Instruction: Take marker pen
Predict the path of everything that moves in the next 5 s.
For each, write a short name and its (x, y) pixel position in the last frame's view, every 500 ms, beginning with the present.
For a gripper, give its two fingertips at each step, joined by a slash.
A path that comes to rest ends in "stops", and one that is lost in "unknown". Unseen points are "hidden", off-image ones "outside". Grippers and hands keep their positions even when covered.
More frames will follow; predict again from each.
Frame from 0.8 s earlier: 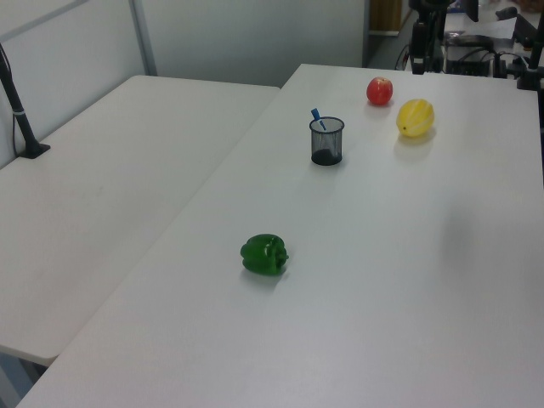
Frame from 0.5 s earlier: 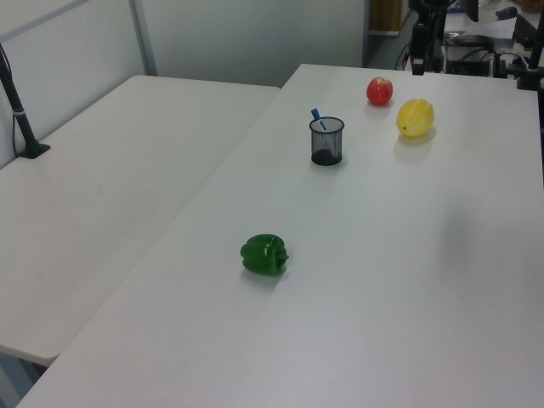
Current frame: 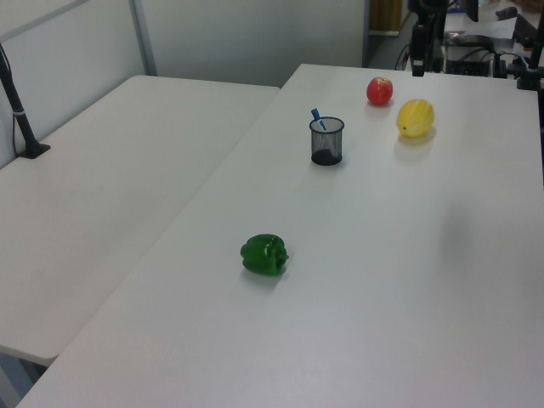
blue and white marker pen: (326, 133) (326, 133) (326, 133) (326, 133) (326, 133) (326, 133) (327, 133) (327, 130) (322, 108) (319, 75) (333, 81)
gripper: (426, 57)/(417, 75) (411, 54)/(401, 71) (377, 53)/(364, 69) (345, 76)/(329, 91) (329, 97)/(312, 111) (322, 104)/(310, 114) (317, 110)/(312, 114) (315, 109)/(312, 112) (310, 89)/(307, 92) (311, 42)/(307, 44) (319, 54)/(315, 56)

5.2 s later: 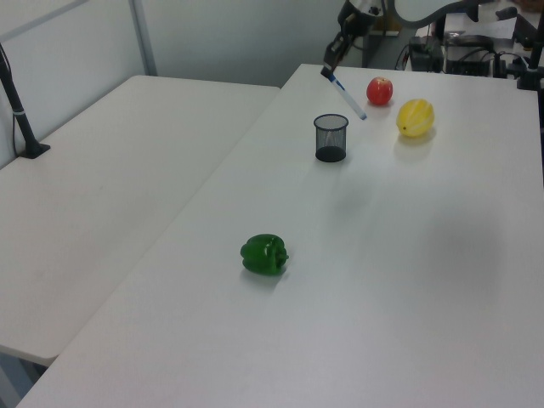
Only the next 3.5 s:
blue and white marker pen: (346, 95) (384, 130) (403, 151) (396, 193) (387, 212) (384, 220) stops
gripper: (328, 72)/(325, 75) (358, 115)/(356, 118) (374, 141)/(372, 144) (365, 185)/(364, 189) (359, 198)/(357, 202) (362, 189)/(354, 205) (357, 168)/(346, 188) (394, 91)/(387, 111)

